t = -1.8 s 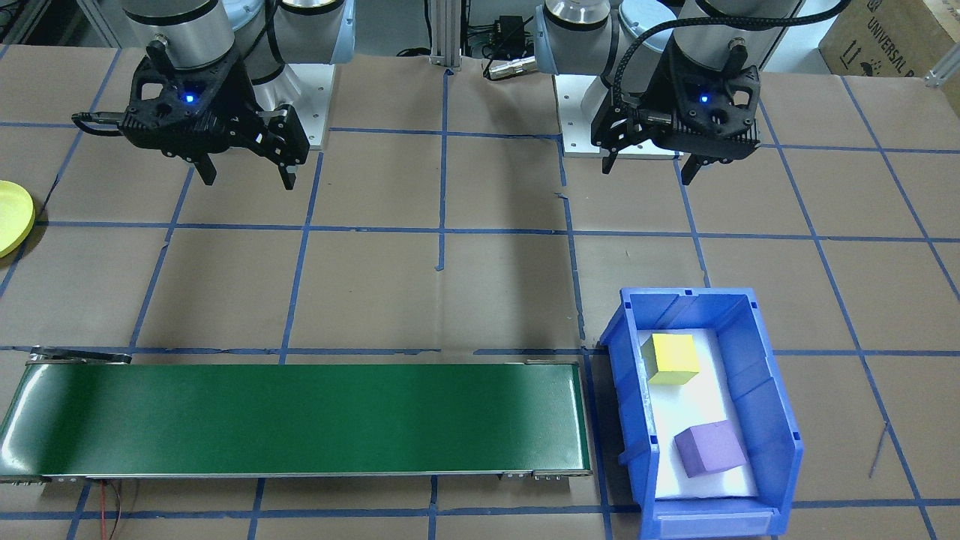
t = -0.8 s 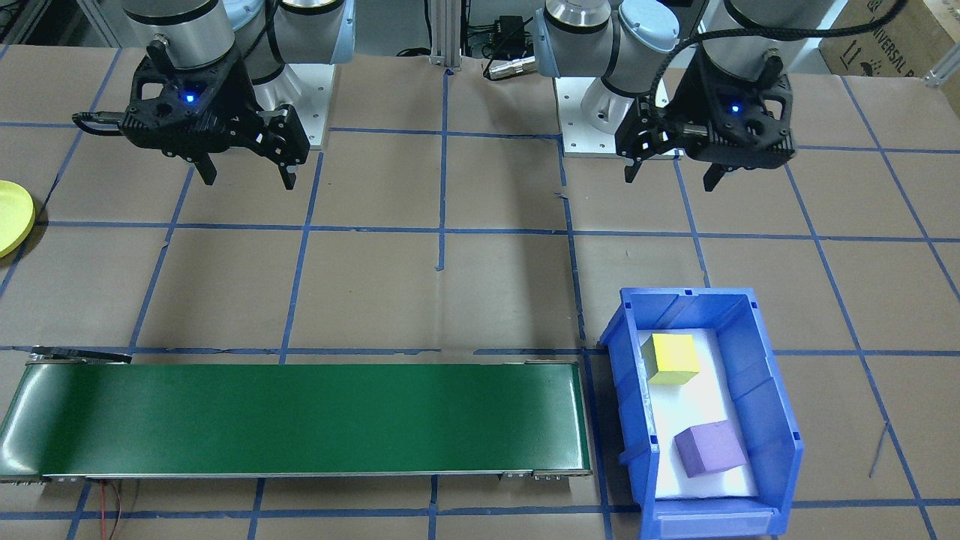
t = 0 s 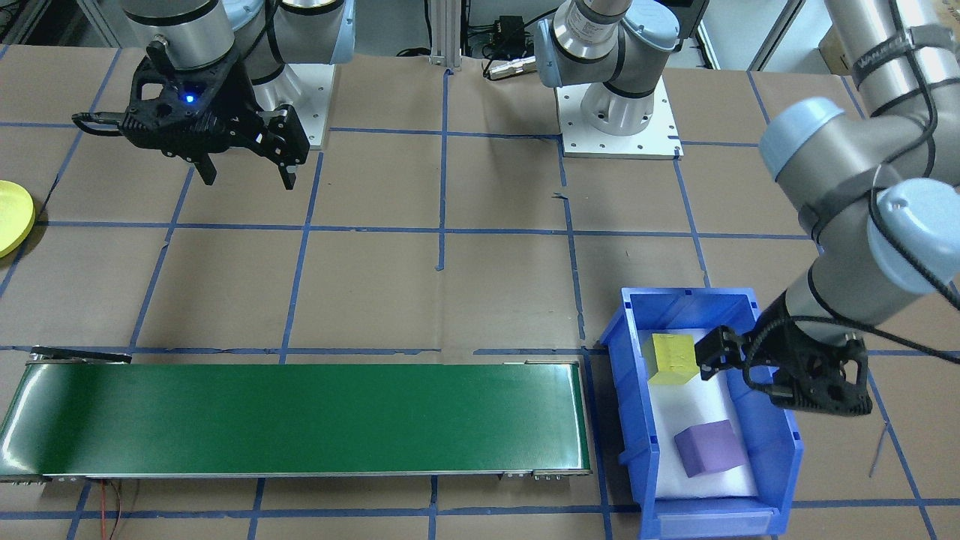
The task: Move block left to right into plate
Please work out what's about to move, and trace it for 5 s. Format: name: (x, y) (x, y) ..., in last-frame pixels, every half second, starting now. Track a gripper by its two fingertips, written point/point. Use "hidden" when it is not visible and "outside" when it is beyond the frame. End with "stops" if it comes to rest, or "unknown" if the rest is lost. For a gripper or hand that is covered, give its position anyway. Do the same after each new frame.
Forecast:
purple block: (710, 449) (710, 449) (710, 448) (715, 447) (720, 445) (717, 440) (621, 397) hidden hidden (504, 401) (480, 401)
left gripper: (209, 185)/(290, 189) (209, 185)/(290, 189) (210, 185)/(290, 189) (211, 185)/(290, 190) (211, 186)/(291, 190) (211, 186)/(291, 191) (211, 186)/(291, 191) (211, 186)/(291, 191) (212, 187)/(291, 191) (213, 187)/(291, 191) (213, 237)/(291, 238)
right gripper: (703, 375)/(771, 388) (692, 409)/(758, 422) (681, 440)/(746, 453) (686, 442)/(749, 454) (691, 445)/(752, 455) (688, 443)/(747, 452) (592, 394)/(652, 404) (514, 386)/(570, 397) (517, 385)/(578, 395) (529, 384)/(597, 395) (570, 376)/(633, 387)

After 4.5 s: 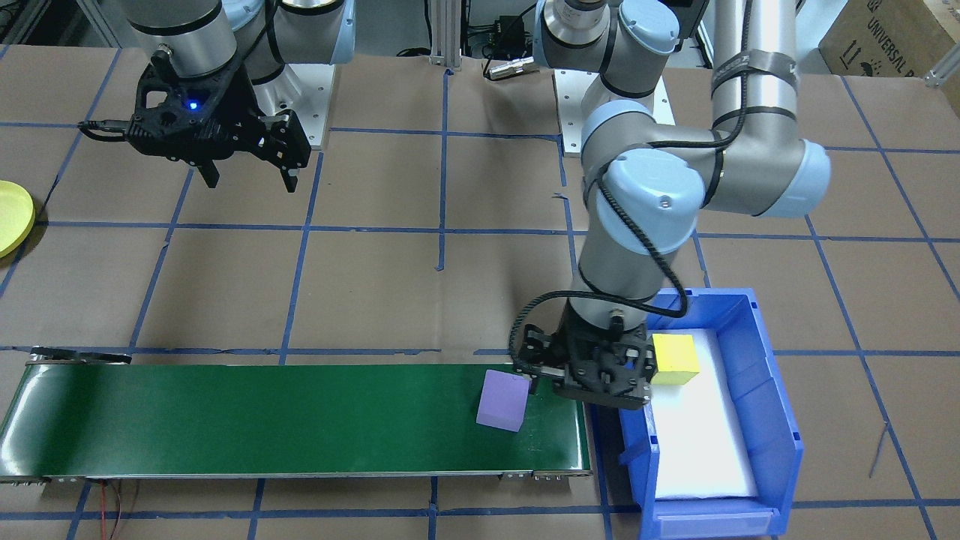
purple block: (504, 401) (480, 401) (455, 401) (431, 401) (406, 401) (382, 402) (358, 402) (331, 404) (281, 407) (231, 411) (202, 413)
yellow block: (670, 359) (670, 359) (670, 359) (670, 359) (681, 368) (691, 378) (689, 391) (647, 407) (586, 400) (526, 394) (482, 390)
left gripper: (213, 187)/(291, 191) (214, 238)/(291, 239) (214, 288)/(291, 288) (214, 339)/(291, 337) (237, 367)/(309, 366) (259, 395)/(327, 394) (281, 415)/(341, 415) (288, 412)/(336, 415) (241, 411)/(295, 414) (194, 410)/(253, 413) (168, 409)/(230, 413)
right gripper: (530, 384)/(597, 395) (570, 376)/(634, 387) (611, 368)/(671, 379) (652, 360)/(708, 371) (661, 370)/(716, 380) (670, 380)/(723, 389) (666, 391)/(719, 400) (621, 404)/(678, 413) (561, 398)/(617, 408) (501, 392)/(556, 402) (484, 351)/(545, 362)

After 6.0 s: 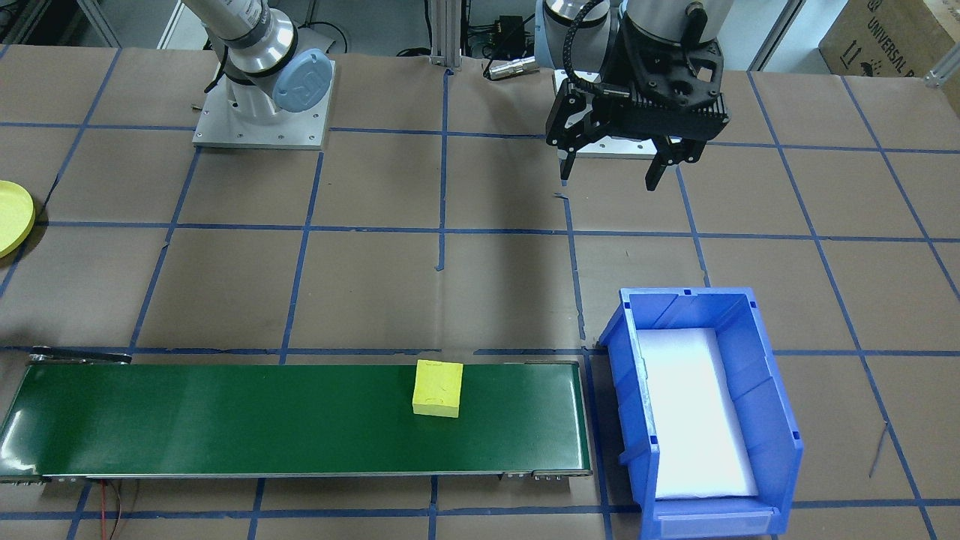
yellow block: (437, 388) (412, 389) (387, 390) (362, 390) (338, 390) (313, 390) (288, 391) (263, 392) (224, 386) (162, 366) (100, 347)
left gripper: outside outside outside outside outside (182, 393)/(246, 390) (191, 394)/(254, 391) (205, 396)/(264, 395) (189, 392)/(246, 392) (129, 376)/(190, 375) (68, 360)/(134, 358)
right gripper: (564, 179)/(651, 189) (568, 173)/(654, 182) (572, 168)/(656, 176) stops

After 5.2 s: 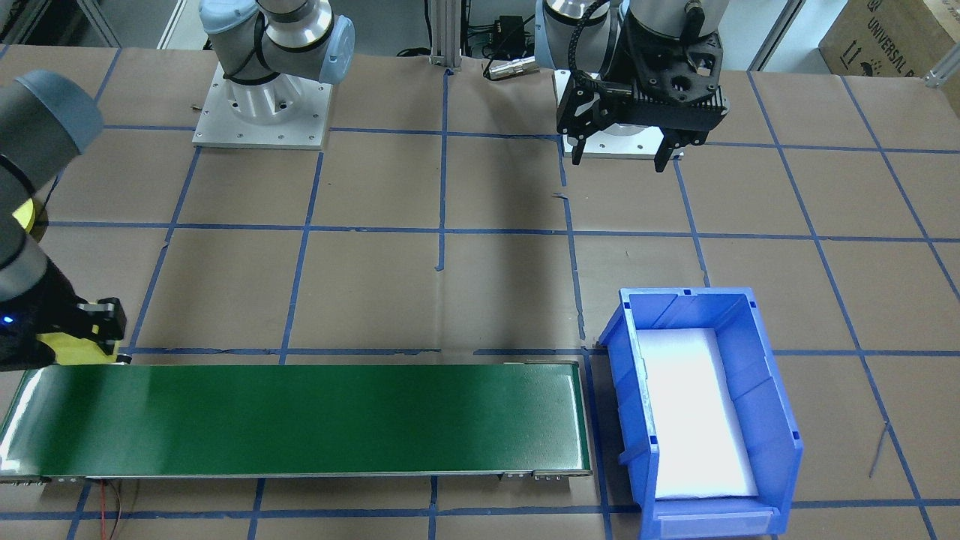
yellow block: (77, 339) hidden hidden hidden hidden (3, 218) stops
left gripper: (45, 354)/(113, 351) outside outside outside outside outside outside (38, 232)/(127, 236) (88, 225)/(176, 231) (138, 219)/(224, 225) (166, 216)/(252, 222)

